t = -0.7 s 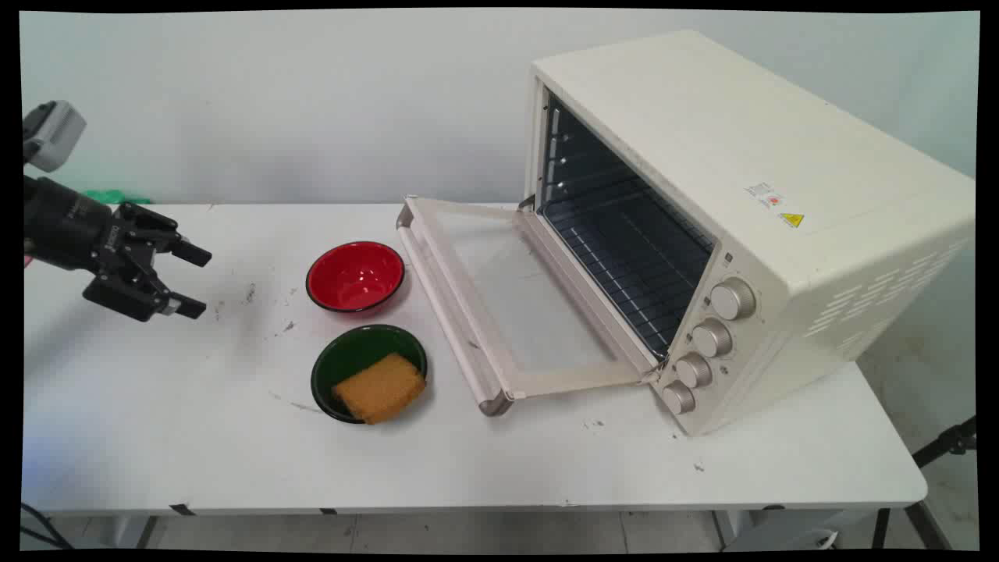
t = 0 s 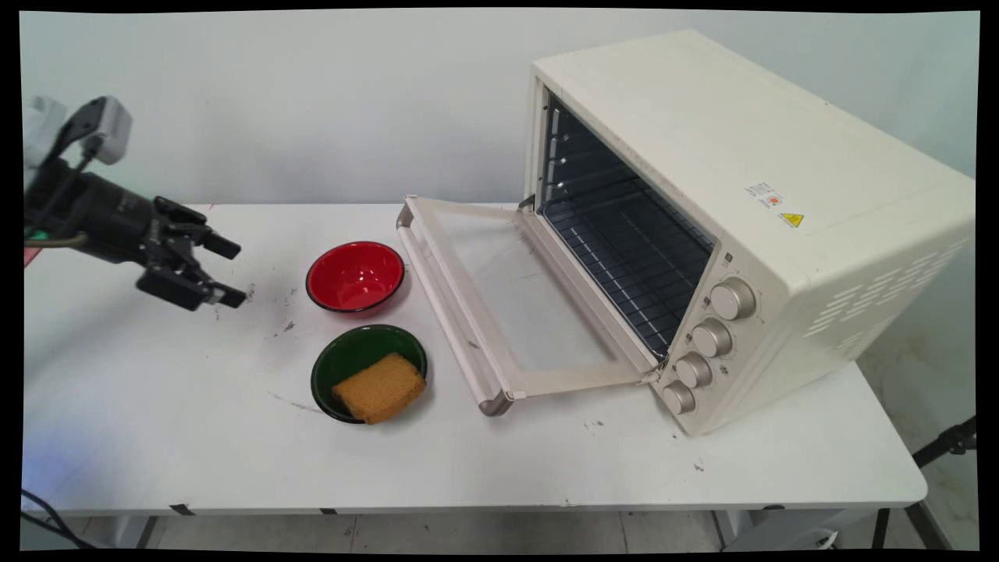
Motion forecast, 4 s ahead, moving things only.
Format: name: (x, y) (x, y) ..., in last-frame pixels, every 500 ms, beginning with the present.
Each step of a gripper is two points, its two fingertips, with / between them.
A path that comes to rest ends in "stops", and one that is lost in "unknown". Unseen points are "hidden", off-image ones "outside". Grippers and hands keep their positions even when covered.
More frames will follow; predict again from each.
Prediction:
glass toaster oven door: (518, 298) (518, 298) (518, 298) (518, 298) (518, 298) (518, 298) (527, 286) (551, 263) (596, 233)
robot gripper: (239, 251)/(243, 300) (286, 257)/(297, 302) (333, 262)/(350, 304) (372, 274)/(387, 305) (407, 290)/(414, 306) (422, 293)/(427, 305) (445, 282)/(448, 291) (481, 238)/(486, 246) (515, 183)/(520, 190)

